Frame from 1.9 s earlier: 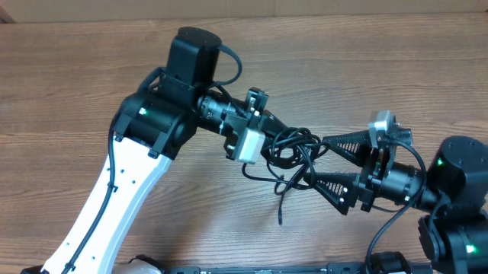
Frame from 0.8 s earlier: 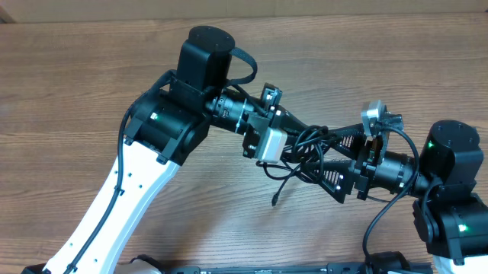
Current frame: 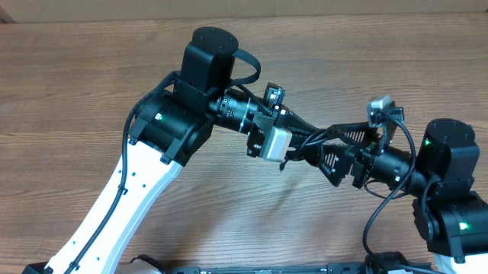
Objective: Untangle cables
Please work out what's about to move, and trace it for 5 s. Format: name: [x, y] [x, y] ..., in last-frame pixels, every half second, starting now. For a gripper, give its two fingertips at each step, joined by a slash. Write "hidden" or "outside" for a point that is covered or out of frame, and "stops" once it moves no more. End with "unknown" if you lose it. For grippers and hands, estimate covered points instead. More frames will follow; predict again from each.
tangled black cable bundle: [307, 146] [317, 142] [317, 156] [312, 177] [303, 165] [294, 153] [288, 145] [287, 141] [285, 140] [287, 138] [295, 142]
robot's left gripper: [324, 139]/[324, 139] [322, 147]/[322, 148] [324, 163]/[324, 164] [325, 176]/[325, 176] [317, 153]/[317, 154] [295, 129]/[294, 130] [299, 133]/[299, 133] [296, 127]/[296, 128] [296, 125]/[296, 125] [299, 120]/[299, 120] [311, 130]/[311, 130]
robot's right gripper: [305, 148]/[331, 130] [313, 131]/[343, 119] [318, 111]/[349, 101] [345, 86]/[384, 91] [338, 117]/[377, 120] [314, 138]/[345, 123] [308, 150]/[335, 129] [311, 137]/[340, 114] [309, 141]/[336, 116] [305, 153]/[328, 125] [304, 157]/[324, 127]

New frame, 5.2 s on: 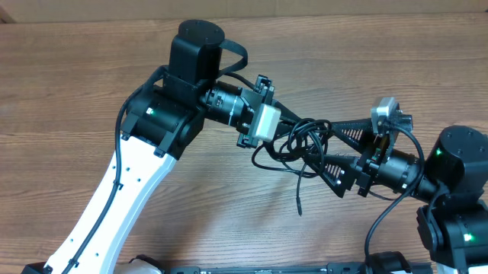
tangled black cable bundle: [299, 146] [298, 141] [298, 141] [300, 145] [299, 150] [300, 148] [301, 145] [300, 148] [303, 159] [305, 158] [307, 151]
robot's left gripper: [314, 131]/[314, 131] [314, 130]/[314, 130] [314, 133]/[314, 133] [310, 145]/[310, 146] [311, 142]/[311, 143] [312, 137]/[312, 138] [312, 138]/[312, 138] [310, 144]/[310, 144] [316, 154]/[316, 154] [314, 150]/[314, 150] [316, 143]/[315, 143]
robot's right gripper: [304, 157]/[324, 127] [298, 145]/[318, 124] [307, 122]/[336, 111] [327, 98]/[363, 99] [336, 121]/[373, 125] [333, 140]/[370, 127] [332, 136]/[358, 116] [327, 144]/[341, 126] [324, 154]/[328, 145] [324, 155]/[326, 149] [327, 145]/[327, 145]

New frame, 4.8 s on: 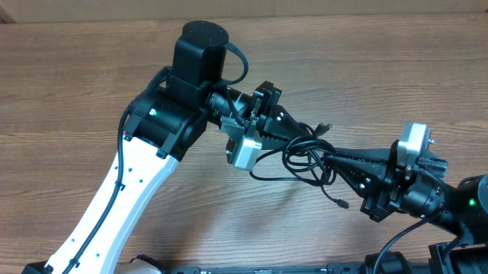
tangled black cable bundle: [307, 156] [307, 145] [311, 140] [310, 134] [309, 125] [307, 129] [309, 145] [309, 148] [311, 147] [315, 143] [313, 128]
robot's left gripper: [314, 146]/[314, 146] [319, 130]/[319, 130] [320, 117]/[320, 117] [318, 97]/[318, 98] [314, 108]/[314, 108] [310, 96]/[310, 96] [332, 123]/[332, 124] [330, 123]/[330, 123] [328, 118]/[328, 119] [325, 115]/[325, 116] [296, 81]/[296, 81]
robot's right gripper: [326, 148]/[326, 148] [325, 137]/[325, 137] [325, 140]/[325, 140] [319, 157]/[320, 156] [310, 161]/[332, 125] [312, 153]/[336, 121] [320, 141]/[334, 124] [329, 131]/[330, 131] [341, 129]/[341, 129] [350, 135]/[351, 135] [367, 145]/[367, 145]

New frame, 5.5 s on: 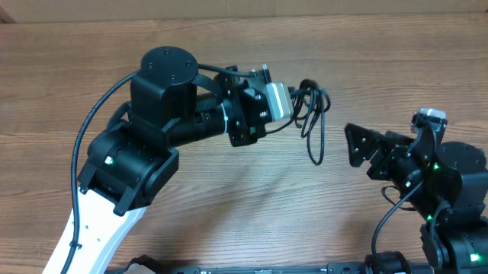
tangled black cable bundle: [307, 109] [297, 133] [302, 138] [304, 141] [308, 138] [308, 134] [307, 130] [325, 116] [330, 114] [317, 122] [307, 125]
robot's left gripper: [292, 94]/[292, 94] [285, 119]/[285, 120] [299, 126]/[299, 126] [307, 130]/[306, 130] [306, 128]/[306, 129] [309, 120]/[309, 121] [317, 105]/[317, 105] [324, 94]/[324, 94] [326, 87]/[326, 87] [310, 105]/[310, 105] [305, 119]/[305, 119]
robot's right gripper: [346, 130]/[383, 134] [331, 115]/[363, 103] [319, 139]/[334, 121] [320, 141]/[327, 132] [329, 130]/[329, 130] [335, 122]/[335, 122] [338, 126]/[338, 126] [335, 133]/[335, 133] [331, 134]/[339, 129] [322, 128]/[351, 110] [322, 124]/[350, 105]

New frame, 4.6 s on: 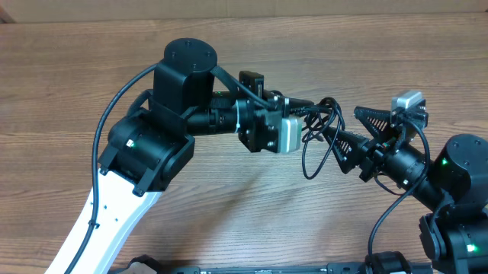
tangled black cable bundle: [314, 123] [305, 125] [299, 120] [296, 114] [299, 111] [303, 113] [303, 113] [300, 142] [301, 166] stops
robot's left gripper: [310, 108]/[310, 108] [304, 118]/[304, 118] [299, 108]/[299, 109] [295, 111]/[295, 111] [305, 112]/[305, 112] [310, 119]/[310, 119] [312, 116]/[311, 116] [313, 61]/[312, 124] [277, 51]/[302, 103] [251, 66]/[285, 106] [245, 68]/[282, 100]
robot's right gripper: [322, 128]/[351, 110] [321, 124]/[349, 105] [320, 130]/[348, 113] [322, 121]/[351, 104] [315, 133]/[334, 115] [318, 133]/[325, 125] [323, 127]/[323, 127] [320, 110]/[320, 110] [314, 127]/[337, 111] [305, 149]/[334, 147] [284, 167]/[314, 174]

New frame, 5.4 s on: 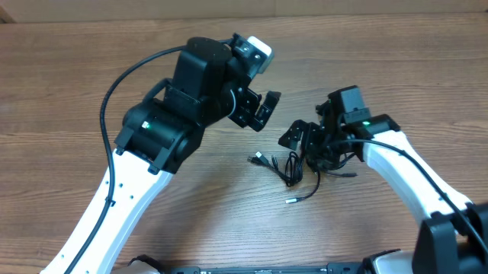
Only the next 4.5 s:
tangled black cable bundle: [301, 166] [300, 166] [300, 114] [307, 116] [302, 132] [302, 137] [301, 147] [300, 156] stops
robot's left gripper: [237, 67]/[277, 94] [222, 69]/[263, 92] [211, 69]/[253, 82] [223, 67]/[264, 74] [265, 70]/[285, 89] [259, 76]/[267, 105] [265, 84]/[267, 122] [286, 98]/[282, 140] [289, 100]/[285, 145] [301, 115]/[294, 152]
robot's right gripper: [278, 151]/[308, 163] [290, 165]/[290, 165] [293, 117]/[293, 117] [305, 128]/[305, 128] [303, 143]/[303, 142] [303, 145]/[303, 143] [305, 159]/[304, 155] [306, 163]/[305, 159] stops

